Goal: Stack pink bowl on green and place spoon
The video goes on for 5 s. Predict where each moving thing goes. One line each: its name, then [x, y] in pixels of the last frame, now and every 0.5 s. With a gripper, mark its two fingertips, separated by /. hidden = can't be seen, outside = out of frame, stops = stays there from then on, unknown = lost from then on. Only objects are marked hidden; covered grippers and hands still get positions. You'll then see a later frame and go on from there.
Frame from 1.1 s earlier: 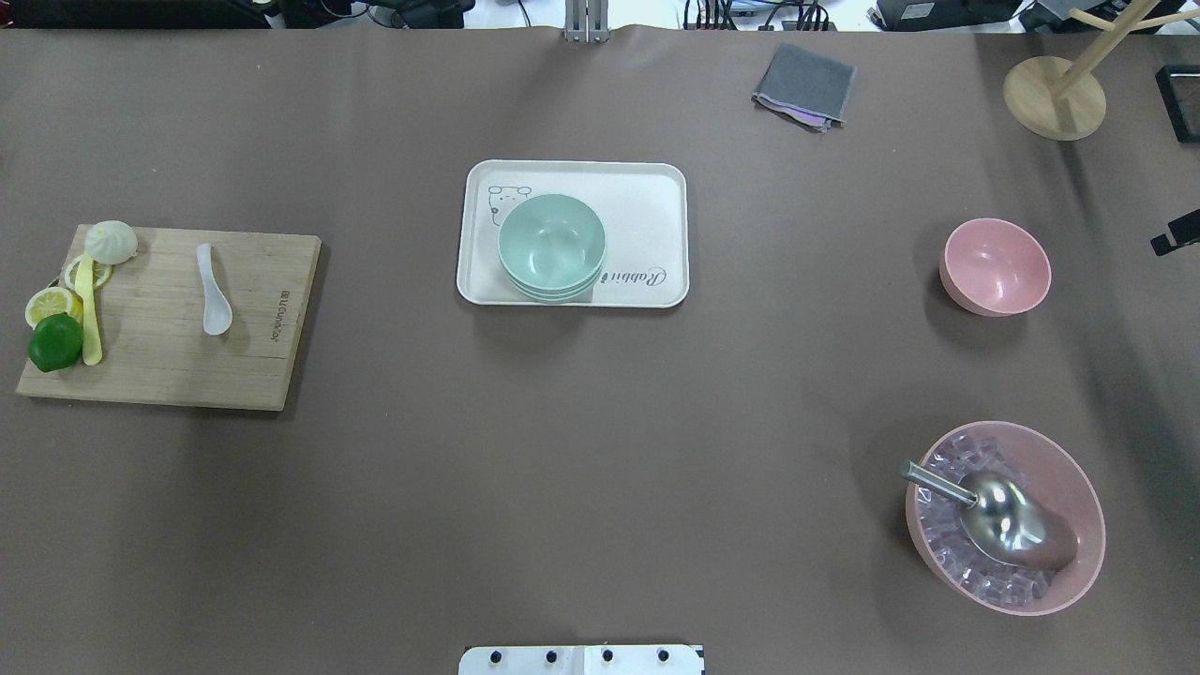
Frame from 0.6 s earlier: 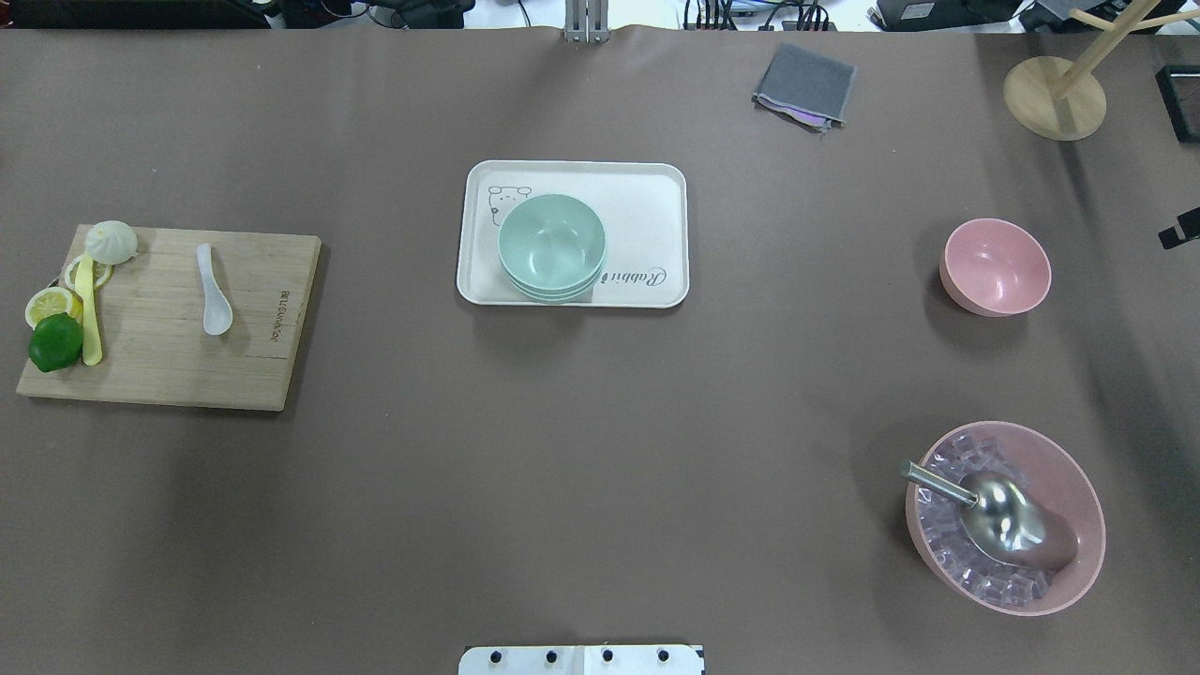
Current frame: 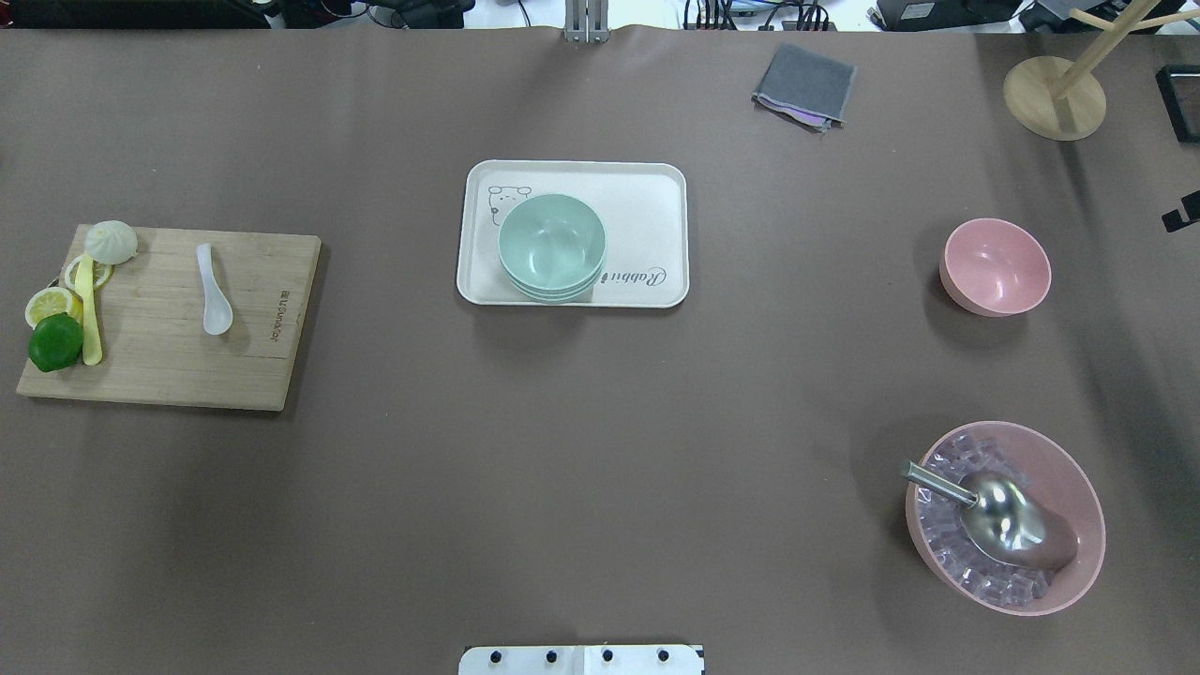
small pink bowl: [996, 266] [996, 266] [996, 266] [996, 266] [982, 263] [889, 245] [702, 208] [538, 179] [516, 196] [523, 202] [541, 214]
white soup spoon: [214, 294] [214, 294] [214, 294] [214, 294] [214, 294] [214, 294] [214, 294] [214, 294] [216, 296] [238, 290] [308, 256]
robot's left gripper: outside outside outside outside [5, 253]/[73, 225] [125, 282]/[192, 262] [163, 286]/[218, 270] [179, 283]/[226, 270] [197, 282]/[222, 275] [230, 281]/[241, 277] [315, 222]/[326, 218]
robot's right gripper: [1172, 222]/outside [1163, 228]/outside [1045, 244]/[1104, 242] [999, 265]/[1051, 262] [1000, 267]/[1011, 267] [895, 193]/[898, 194] [685, 180]/[688, 182] [587, 212]/[590, 214] [567, 224]/[570, 226] [571, 226]/[574, 228] [597, 243]/[615, 249]

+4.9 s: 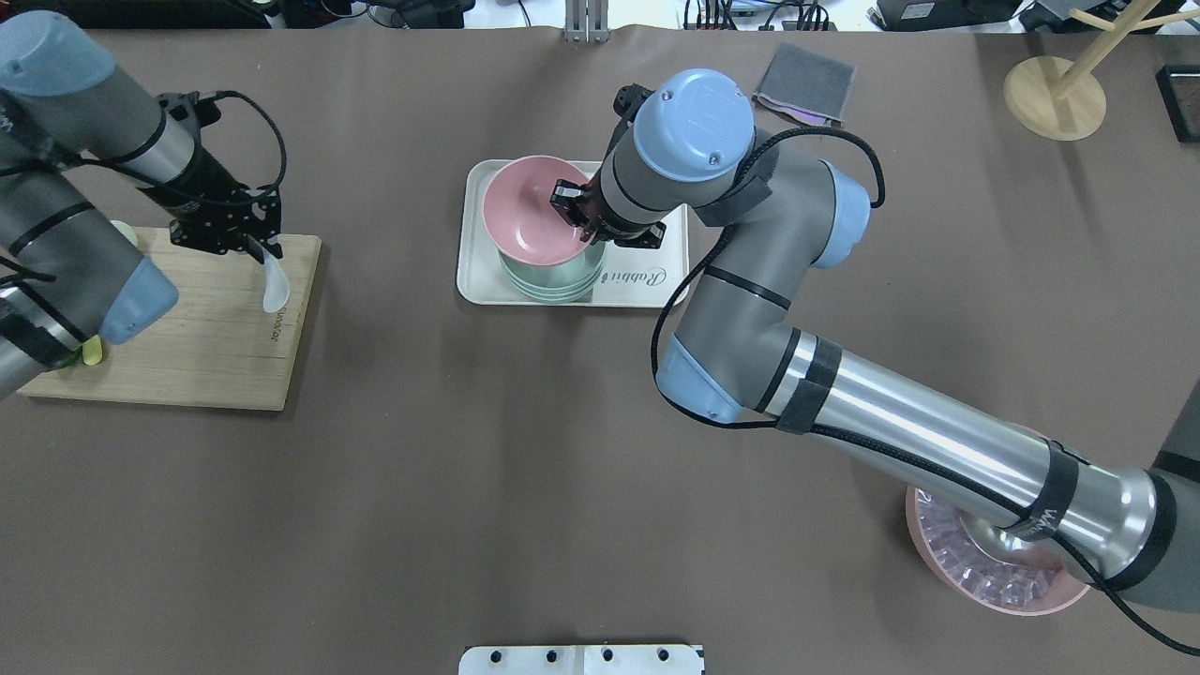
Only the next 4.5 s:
small pink bowl: [538, 210] [547, 225] [553, 236] stops
white soup spoon: [270, 276] [403, 208] [527, 173] [544, 225] stops
robot's left gripper: [283, 246]/[295, 242] [397, 166]/[408, 159] [511, 157]/[522, 149] [448, 194]/[499, 162] [191, 169]/[254, 140] outside/[4, 167] outside outside outside outside
robot's right gripper: [592, 239]/[599, 241] [612, 229]/[662, 245] [737, 196]/[803, 213] [786, 186]/[852, 201] [906, 156]/[972, 162] [1091, 148]/[1153, 139] [1148, 167]/outside [1162, 186]/outside [1166, 185]/outside outside

